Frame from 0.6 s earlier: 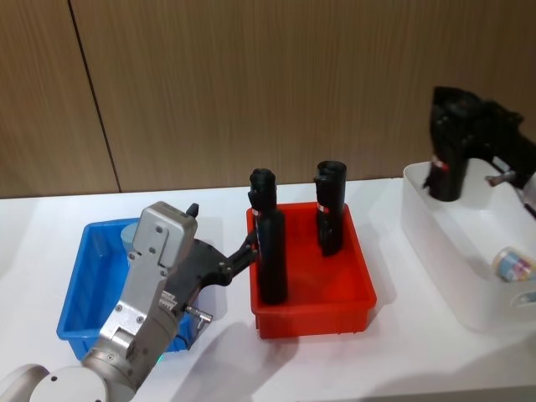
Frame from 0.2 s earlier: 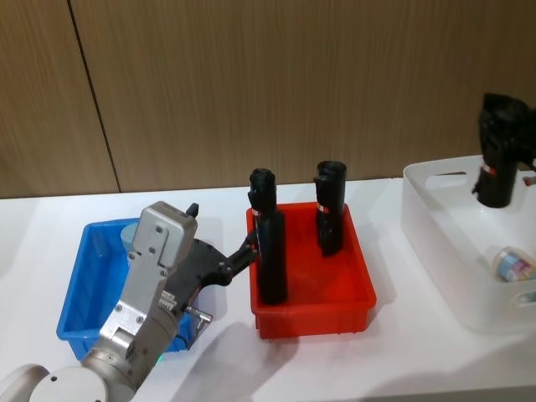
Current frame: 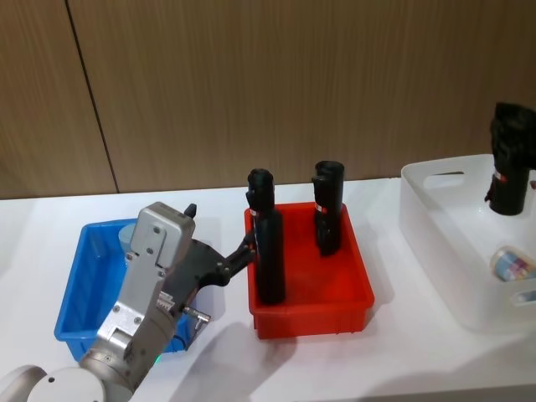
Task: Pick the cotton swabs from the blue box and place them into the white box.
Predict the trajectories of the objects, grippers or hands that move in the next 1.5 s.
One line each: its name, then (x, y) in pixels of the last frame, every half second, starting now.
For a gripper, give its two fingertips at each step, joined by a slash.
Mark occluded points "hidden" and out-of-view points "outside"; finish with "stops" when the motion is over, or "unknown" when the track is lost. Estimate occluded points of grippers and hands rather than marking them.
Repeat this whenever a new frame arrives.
black garbage bag roll: (512, 160) (465, 216) (460, 222) (461, 221)
clear cotton swab container: (513, 267) (525, 265) stops
robot's right gripper: (494, 121)/(522, 113) (502, 138)/outside (503, 140)/outside (505, 140)/outside

